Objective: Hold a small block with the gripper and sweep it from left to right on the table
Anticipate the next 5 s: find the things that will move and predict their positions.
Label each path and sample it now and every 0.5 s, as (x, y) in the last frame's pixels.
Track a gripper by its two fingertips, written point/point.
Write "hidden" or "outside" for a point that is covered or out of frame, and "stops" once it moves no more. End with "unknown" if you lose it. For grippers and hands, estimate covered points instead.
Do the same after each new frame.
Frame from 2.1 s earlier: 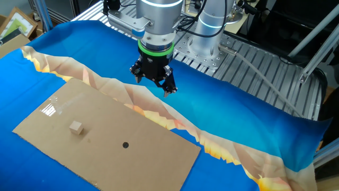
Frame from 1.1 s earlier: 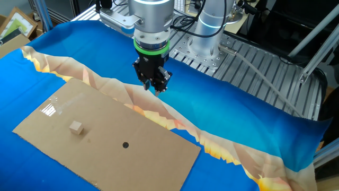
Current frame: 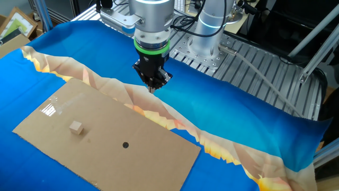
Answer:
gripper: (152, 95)/(152, 95) (152, 95)/(152, 95) (150, 98)/(150, 98) (146, 106)/(146, 106) stops

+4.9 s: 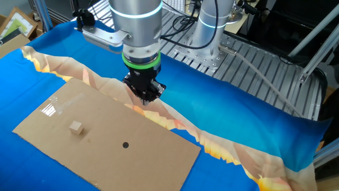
gripper: (146, 107)/(146, 107) (144, 108)/(144, 108) (135, 109)/(130, 107) (120, 104)/(114, 102) (113, 99)/(108, 97) (113, 97)/(107, 95) (113, 97)/(107, 95) (113, 98)/(107, 95) (113, 98)/(108, 95) (112, 98)/(107, 95) (105, 97)/(99, 95)

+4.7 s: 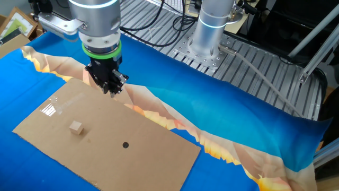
gripper: (112, 98)/(107, 95) (105, 97)/(99, 95) (84, 91)/(78, 90) (81, 90)/(76, 88) (80, 91)/(75, 88) (81, 90)/(76, 88) (82, 89)/(77, 87) (78, 89)/(78, 89) (78, 89)/(78, 89) (78, 89)/(78, 89) (69, 93)/(69, 93)

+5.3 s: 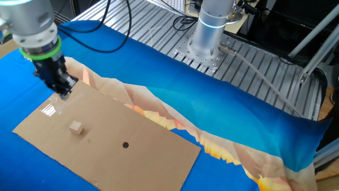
gripper: (62, 102)/(62, 102) (58, 109)/(58, 109) (59, 114)/(58, 114) (61, 124)/(55, 121) (64, 123)/(59, 120) (64, 127)/(59, 125) stops

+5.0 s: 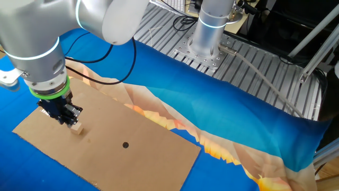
gripper: (67, 127)/(61, 125) (69, 129)/(63, 127) (72, 131)/(66, 129) (71, 130)/(65, 128) (73, 131)/(62, 127) (78, 132)/(62, 126) (76, 132)/(64, 127) (74, 133)/(63, 128) stops

